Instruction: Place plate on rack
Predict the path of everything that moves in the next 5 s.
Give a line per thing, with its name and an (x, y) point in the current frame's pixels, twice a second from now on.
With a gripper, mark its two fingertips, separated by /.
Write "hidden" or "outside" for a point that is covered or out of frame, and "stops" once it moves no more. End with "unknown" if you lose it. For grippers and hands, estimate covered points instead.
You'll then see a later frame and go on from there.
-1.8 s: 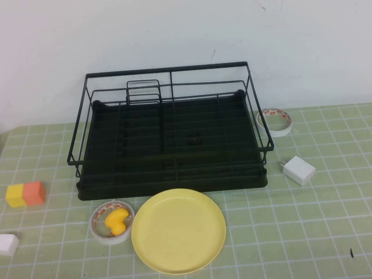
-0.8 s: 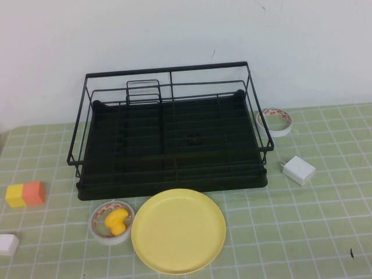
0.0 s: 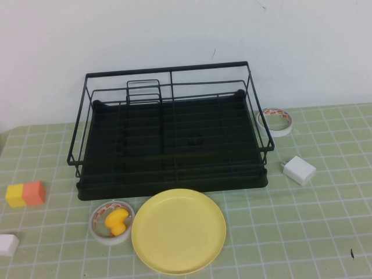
yellow plate: (178, 231) (178, 231) (178, 231) (177, 232) (173, 235) (170, 238) (153, 238) (117, 233) (80, 228) (63, 224) (74, 133)
robot's left gripper: outside outside outside outside outside outside outside outside/(29, 255) (9, 257)/(18, 257) (10, 255)/(18, 257) (27, 123)/(35, 128)
robot's right gripper: outside outside (273, 233)/(273, 233) (218, 223)/(227, 220) (208, 226)/(223, 222) (216, 230)/(217, 229) (187, 191)/(188, 191) (130, 171)/(131, 170) (110, 172)/(111, 169) (97, 174)/(105, 131) (197, 173)/(197, 171)

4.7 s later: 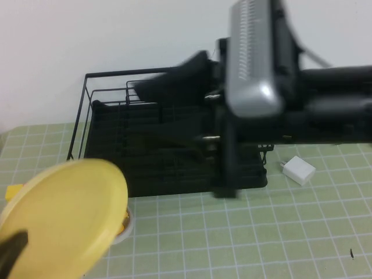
yellow plate: (61, 224) (83, 73) (109, 78) (135, 84) (149, 86) (147, 94) (147, 108) (145, 108) (142, 108) stops
robot's left gripper: (14, 235)/(22, 238) (50, 55)/(57, 60) (135, 61)/(137, 66) (148, 73)/(151, 78) (145, 72)/(147, 77) (142, 78)/(144, 83) (147, 93)/(151, 104) (135, 52)/(147, 72) (99, 25)/(105, 28) (65, 56)/(65, 56) (26, 200)/(26, 200)
robot's right gripper: (132, 129)/(140, 93) (233, 193)/(233, 192) (274, 217)/(274, 217) (286, 217)/(286, 216) (289, 218)/(289, 218) (290, 218)/(290, 218) (291, 221)/(291, 221) (314, 209)/(314, 208) outside outside outside

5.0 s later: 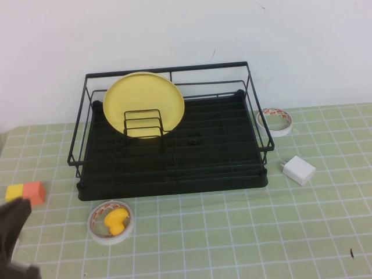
robot's left gripper: (26, 200)/(26, 200) (27, 227)/(27, 227) outside outside outside stops

